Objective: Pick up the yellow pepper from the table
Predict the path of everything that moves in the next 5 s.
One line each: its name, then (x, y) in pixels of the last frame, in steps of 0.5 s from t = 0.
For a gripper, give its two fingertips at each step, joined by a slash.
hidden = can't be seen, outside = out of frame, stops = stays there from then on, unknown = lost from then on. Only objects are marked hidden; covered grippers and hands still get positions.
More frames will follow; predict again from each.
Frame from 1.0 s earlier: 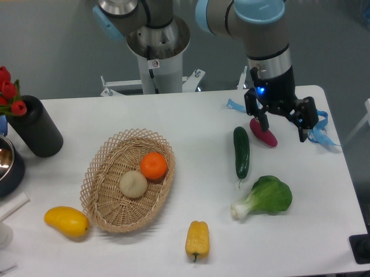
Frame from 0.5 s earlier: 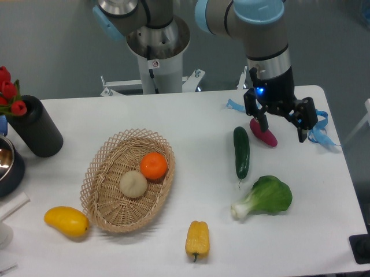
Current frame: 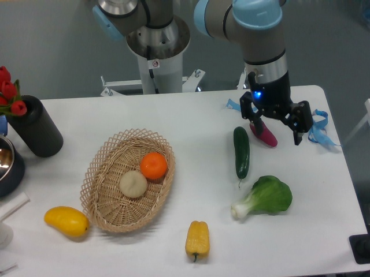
yellow pepper: (197, 240) (197, 240) (197, 240) (197, 240) (197, 240) (197, 240) (197, 240) (197, 240) (198, 240) (198, 240) (216, 235)
gripper: (295, 144)/(260, 133) (289, 151)/(251, 146) (270, 180)/(232, 178) (242, 219)/(204, 217) (231, 236)/(196, 233) (226, 241)/(192, 237) (217, 241)/(184, 236) (215, 241)/(182, 236) (214, 242)/(182, 238) (209, 242)/(186, 239) (208, 243)/(189, 240)

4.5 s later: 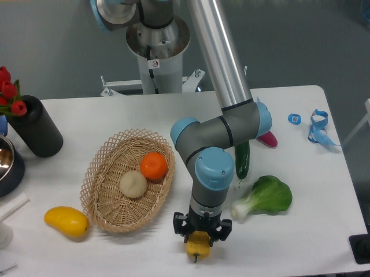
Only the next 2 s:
yellow pepper: (198, 240) (216, 235) (234, 229) (261, 182) (272, 155)
gripper: (209, 242)/(186, 239) (208, 243)/(189, 240) (228, 238)/(210, 234) (273, 187)/(252, 183) (281, 152)/(260, 148)

